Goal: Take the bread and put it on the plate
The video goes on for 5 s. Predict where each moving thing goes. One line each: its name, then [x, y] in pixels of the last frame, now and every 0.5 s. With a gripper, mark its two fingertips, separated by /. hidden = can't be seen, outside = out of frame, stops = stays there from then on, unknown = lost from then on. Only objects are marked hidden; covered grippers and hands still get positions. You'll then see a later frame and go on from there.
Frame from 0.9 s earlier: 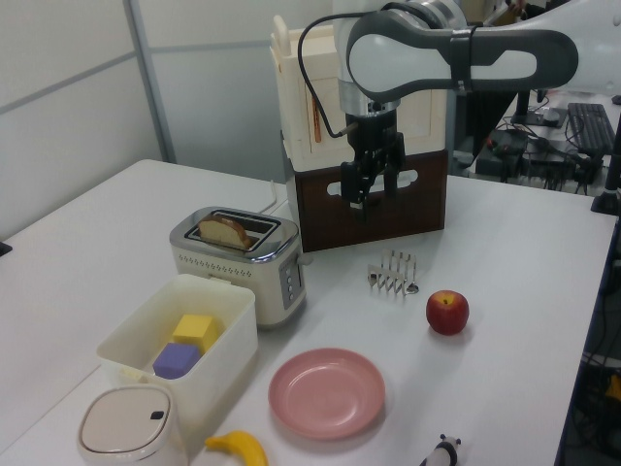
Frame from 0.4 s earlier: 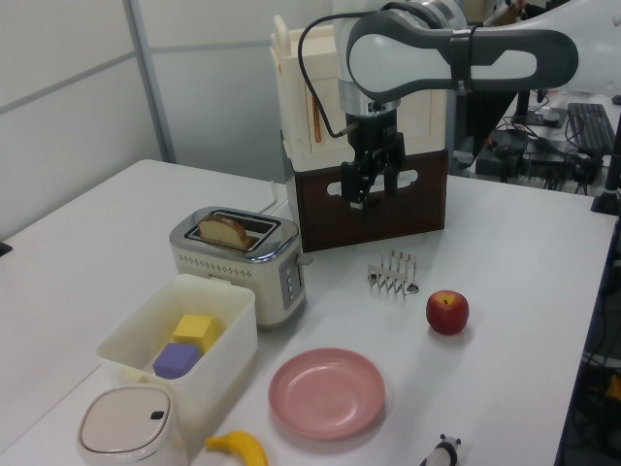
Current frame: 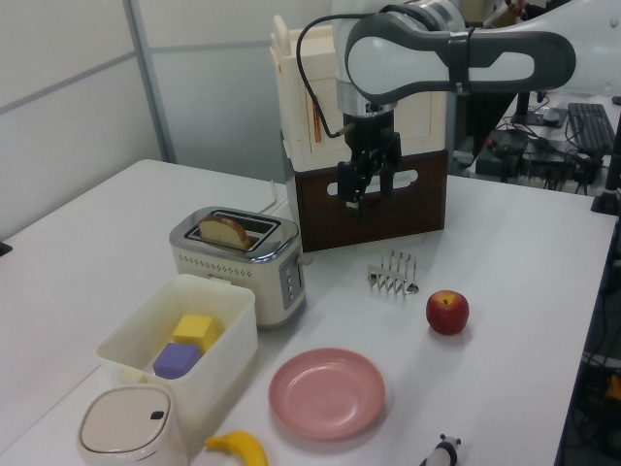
slice of bread: [227, 248] [227, 248] [227, 248] [227, 248] [227, 248] [227, 247] [225, 235] [225, 193] [269, 195] [306, 244] [325, 294]
gripper: [386, 195]/[358, 218] [352, 181]/[323, 202] [310, 190]/[281, 210] [273, 201]/[244, 223] [247, 208]/[219, 232] [239, 223]/[217, 242] [230, 224]/[226, 227] [225, 167]/[221, 169] [269, 169]/[266, 172] [298, 218]/[297, 222] [315, 272]/[315, 276]

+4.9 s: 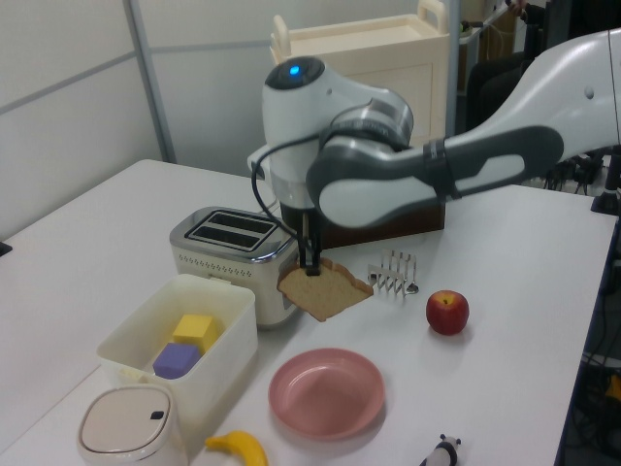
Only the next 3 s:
slice of bread: [324, 289] [328, 316] [317, 342] [318, 359] [311, 389] [308, 399] [308, 399]
gripper: [313, 267]/[313, 272] [315, 301]/[315, 307] [302, 326]/[302, 332] [296, 319]/[294, 338] [297, 317]/[288, 369] [295, 305]/[272, 354] [325, 240]/[289, 267]

